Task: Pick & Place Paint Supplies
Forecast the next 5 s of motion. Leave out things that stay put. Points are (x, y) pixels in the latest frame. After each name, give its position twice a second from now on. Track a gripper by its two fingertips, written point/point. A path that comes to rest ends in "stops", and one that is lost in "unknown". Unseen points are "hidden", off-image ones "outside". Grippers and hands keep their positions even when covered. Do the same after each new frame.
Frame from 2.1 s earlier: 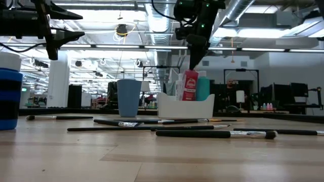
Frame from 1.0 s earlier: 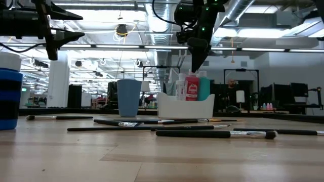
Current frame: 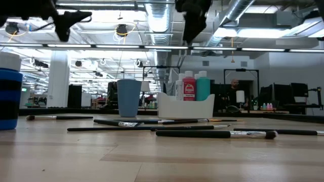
robot's left gripper: (93, 12)/outside (99, 5)/outside outside (68, 6)/outside (30, 31)/outside (31, 57)/outside (27, 58)/outside (26, 59)/outside (26, 59)/outside (30, 68)/(1, 48) (25, 75)/outside
robot's right gripper: (184, 40)/(188, 43) outside outside outside outside outside/(260, 14) outside/(260, 20) (270, 16)/(264, 31) (291, 18)/(290, 19) (282, 26)/(281, 28) (282, 26)/(281, 28)

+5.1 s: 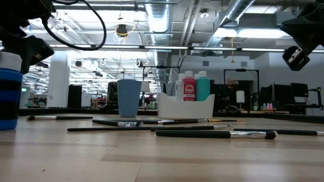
dark blue paint bottle: (6, 91) (10, 83) (81, 58) (126, 45) (152, 50) (164, 65) (166, 78) (169, 92) (169, 96) (169, 99) (168, 101)
robot's left gripper: (23, 74)/outside (28, 61)/(16, 54) (86, 44)/(83, 37) (127, 32)/(128, 28) (152, 37)/(156, 34) (162, 57)/(166, 55) (163, 69)/(168, 68) (166, 82)/(171, 81) (166, 88)/(170, 86) stops

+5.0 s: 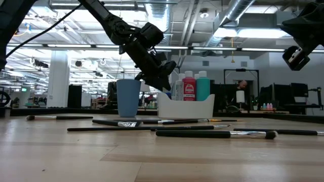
robot's left gripper: (166, 90)/(170, 89) (166, 91)/(170, 90) (164, 91)/(172, 90) (156, 47)/(162, 42) outside outside outside outside outside outside (84, 38)/(84, 33)

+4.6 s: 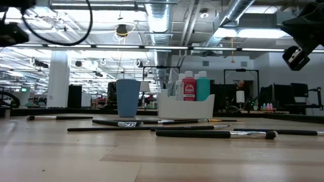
light blue paint bottle: hidden (109, 42) (158, 55) (171, 80) (171, 96) (170, 98) (170, 100) stops
robot's left gripper: outside (103, 33)/(105, 27) (158, 46)/(161, 43) (169, 70)/(173, 69) (168, 87)/(172, 87) (167, 90)/(171, 90) (167, 89)/(172, 89) (169, 56)/(176, 52) outside outside outside

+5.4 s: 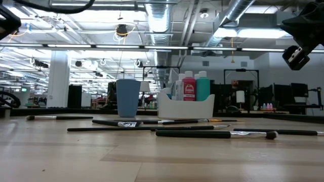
green paint bottle: hidden hidden (24, 26) (138, 41) (167, 65) (173, 87) (171, 93) (170, 98) (168, 101) stops
robot's left gripper: outside outside (56, 9)/outside (150, 26)/(153, 22) (173, 58)/(178, 56) (173, 76)/(178, 75) (170, 81)/(175, 81) (170, 85)/(175, 84) (170, 85)/(178, 84) (155, 32)/(153, 24) (138, 55)/(124, 45)

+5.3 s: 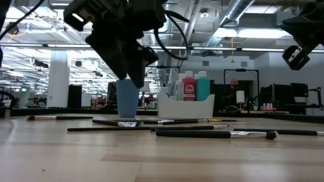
black paintbrush with wide silver ferrule: (118, 123) (118, 123) (118, 123) (117, 123) (112, 121) (133, 52) (130, 30) (129, 43) (131, 62) (132, 74) (132, 75)
robot's left gripper: (138, 89)/(123, 80) (143, 107)/(131, 104) (139, 124)/(126, 123) (136, 130)/(130, 130) (133, 129)/(133, 129) (161, 39)/(161, 39) (135, 12)/(136, 12) (129, 41)/(129, 41) (135, 56)/(135, 56) (136, 65)/(136, 65) (136, 67)/(137, 67)

